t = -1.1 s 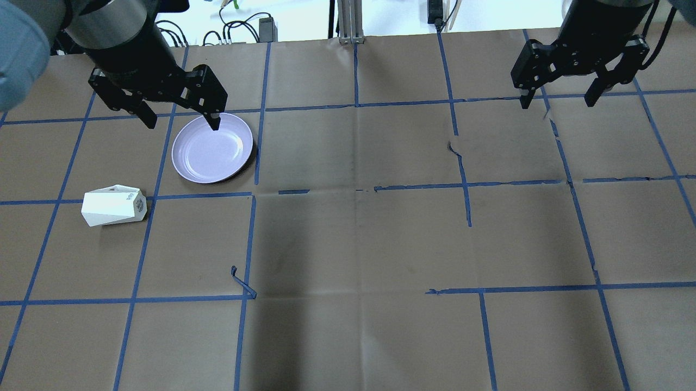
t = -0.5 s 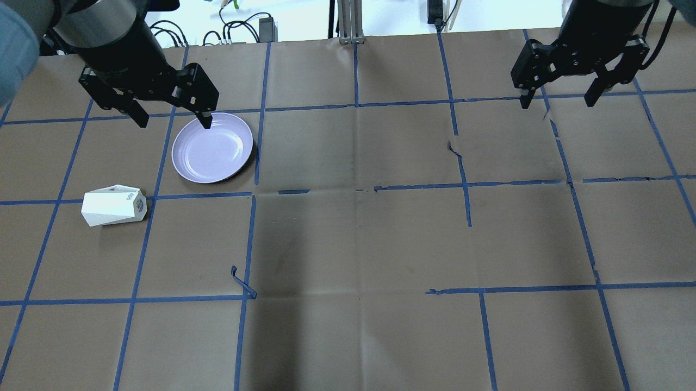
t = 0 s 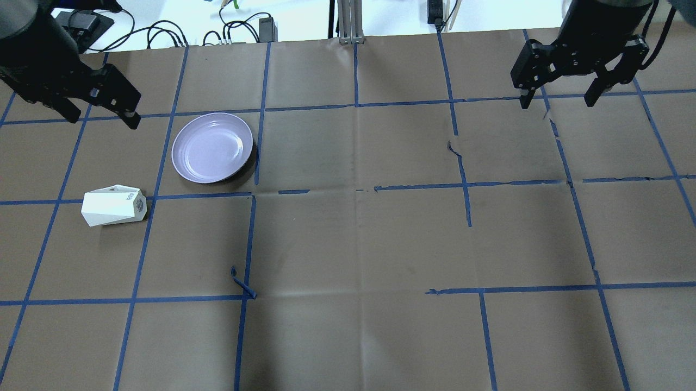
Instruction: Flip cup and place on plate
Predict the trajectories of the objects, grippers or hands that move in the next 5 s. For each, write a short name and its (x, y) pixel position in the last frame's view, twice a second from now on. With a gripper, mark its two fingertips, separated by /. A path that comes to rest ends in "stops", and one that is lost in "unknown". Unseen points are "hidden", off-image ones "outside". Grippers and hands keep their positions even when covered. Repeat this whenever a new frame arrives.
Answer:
white faceted cup: (114, 205) (114, 205) (114, 205) (114, 205) (114, 205) (114, 205) (109, 200) (99, 182) (121, 150) (165, 128) (195, 130)
robot's left gripper: (77, 119)/(133, 125) outside/(19, 149) outside (27, 193)/(41, 186) (72, 197)/(77, 191) (101, 202)/(102, 195) (104, 197)/(104, 195) (92, 178)/(93, 177) (117, 143)/(118, 143) (179, 119)/(181, 119) (215, 129)/(217, 129)

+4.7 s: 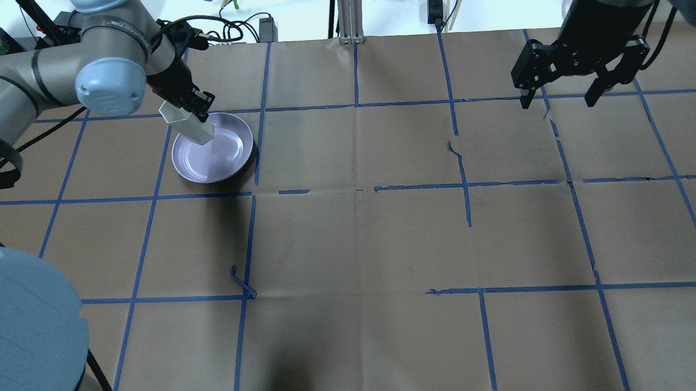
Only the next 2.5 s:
white faceted cup: (188, 122) (202, 137) (209, 146) stops
robot's left gripper: (200, 119)/(202, 120) (219, 137)/(221, 138) (220, 145)/(222, 146) (211, 139)/(226, 146) (193, 114)/(230, 125) (181, 95)/(229, 102)

